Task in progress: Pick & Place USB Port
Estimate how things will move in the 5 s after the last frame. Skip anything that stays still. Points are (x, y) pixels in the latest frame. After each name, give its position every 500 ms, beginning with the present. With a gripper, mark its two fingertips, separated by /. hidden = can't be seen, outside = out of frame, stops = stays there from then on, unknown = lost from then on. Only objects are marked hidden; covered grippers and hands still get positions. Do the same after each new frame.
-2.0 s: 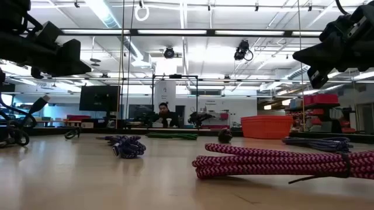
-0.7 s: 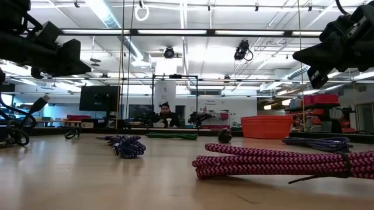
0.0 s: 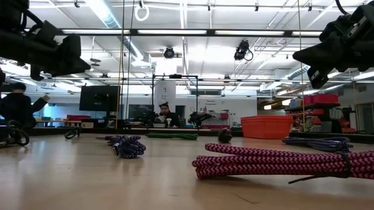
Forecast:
small black coiled cable: (72, 134) (72, 134) (72, 134) (72, 134) (72, 134) (72, 134) (72, 134) (72, 134) (77, 134) (110, 109) (172, 64)
robot's left gripper: (86, 70)/(90, 67) (101, 58)/(102, 55) (97, 82)/(100, 80) (83, 122)/(89, 122) (87, 114)/(100, 111) (59, 109)/(75, 109) (61, 114)/(81, 112) (65, 128)/(85, 129) (72, 140)/(79, 141) (93, 122)/(93, 122) (184, 62)/(184, 62)
robot's right gripper: (295, 57)/(294, 58) (286, 56)/(286, 57) (288, 37)/(288, 38) (286, 49)/(286, 49) (285, 62)/(285, 62) (285, 64)/(285, 65) (286, 64)/(286, 64) (286, 64)/(286, 64) (286, 63)/(286, 63) (286, 64)/(286, 64) (286, 54)/(285, 55)

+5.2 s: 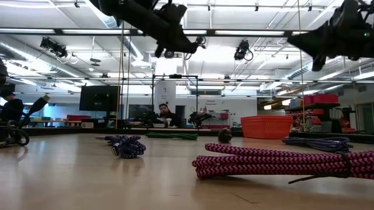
small black coiled cable: (195, 47) (209, 33) (224, 20) (221, 17) (218, 16) (219, 13) (221, 15) (222, 19) (227, 28) (245, 59) (264, 90)
robot's left gripper: (196, 51)/(196, 51) (227, 33)/(227, 33) (232, 19)/(232, 19) (226, 24)/(226, 24) (219, 25)/(219, 25) (222, 18)/(222, 18) (222, 18)/(222, 18) (221, 19)/(222, 18) (211, 31)/(216, 26) (198, 54)/(202, 50) (198, 53)/(202, 49)
robot's right gripper: (288, 39)/(287, 40) (278, 21)/(275, 29) (241, 15)/(240, 24) (227, 13)/(227, 22) (228, 7)/(227, 16) (229, 2)/(228, 12) (214, 1)/(214, 11) (212, 10)/(212, 12) (221, 30)/(221, 31) (253, 68)/(254, 68) (256, 89)/(257, 89)

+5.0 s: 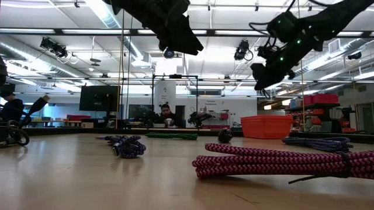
small black coiled cable: (264, 90) (266, 105) hidden hidden hidden hidden hidden hidden hidden hidden hidden
black cable with red strap: (225, 136) (225, 136) (225, 136) (225, 136) (225, 136) (225, 136) (225, 136) (225, 136) (226, 136) (230, 135) (227, 105)
robot's left gripper: (198, 53)/(202, 49) (196, 55)/(201, 51) (196, 56)/(200, 52) (192, 62)/(196, 57) (191, 87)/(198, 83) (210, 123)/(221, 117) (214, 125)/(226, 119) (214, 126)/(225, 119) (217, 138)/(229, 131) (226, 148)/(235, 145) (216, 123)/(218, 123)
robot's right gripper: (256, 89)/(257, 89) (259, 107)/(260, 107) (259, 109)/(264, 108) (243, 106)/(248, 108) (219, 72)/(222, 76) (230, 40)/(234, 43) (232, 43)/(235, 46) (231, 42)/(235, 44) (231, 41)/(235, 44) (232, 43)/(235, 45) (236, 55)/(240, 56)

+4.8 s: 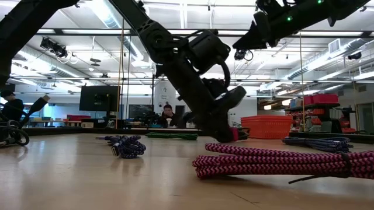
black cable with red strap: (233, 134) (217, 62) (214, 27) (217, 19) (223, 20) (240, 49) (257, 78) (261, 97) (262, 111) (263, 116) (262, 117)
robot's left gripper: (225, 143)/(228, 142) (210, 66)/(212, 66) (210, 35)/(211, 34) (216, 24)/(218, 23) (217, 21)/(219, 20) (204, 35)/(212, 33) (191, 49)/(198, 49) (188, 51)/(195, 51) (186, 53)/(192, 53) (175, 54)/(181, 57) (165, 47)/(171, 49)
robot's right gripper: (234, 48)/(237, 49) (236, 54)/(240, 55) (227, 24)/(230, 29) (226, 10)/(228, 17) (224, 13)/(224, 13) (232, 34)/(232, 35) (257, 66)/(257, 66) (260, 85)/(260, 85) (260, 103)/(260, 103) (257, 106)/(263, 104) (251, 104)/(259, 102)

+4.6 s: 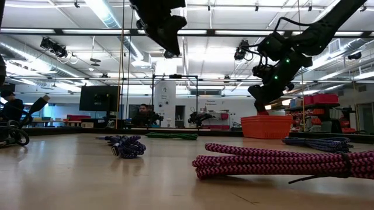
robot's left gripper: (172, 52)/(178, 55) (161, 48)/(167, 52) (138, 48)/(142, 53) (137, 42)/(141, 47) stops
robot's right gripper: (255, 106)/(262, 104) (247, 102)/(254, 101) (257, 95)/(260, 96) (339, 112)/(333, 114) outside/(368, 116) outside outside outside outside (353, 133)/(353, 133) (258, 72)/(258, 72)

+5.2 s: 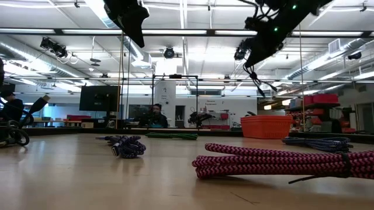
thin black USB cable: (257, 79) (262, 93) (264, 104) (261, 110) (259, 111) stops
robot's left gripper: (138, 43)/(142, 47) (138, 43)/(142, 47) (139, 43)/(143, 47) (139, 43)/(144, 47) (139, 43)/(144, 47) (139, 43)/(144, 47) (140, 43)/(144, 47) (139, 44)/(144, 48) (139, 45)/(143, 49) (139, 51)/(138, 55) (70, 100)/(56, 100)
robot's right gripper: (246, 67)/(246, 67) (252, 84)/(252, 84) (258, 90)/(258, 90) (255, 100)/(256, 100) (253, 97)/(257, 97) (249, 91)/(256, 91) (235, 70)/(241, 73) (243, 60)/(249, 63) (236, 35)/(238, 42) outside/(242, 7) (251, 7)/(250, 16)

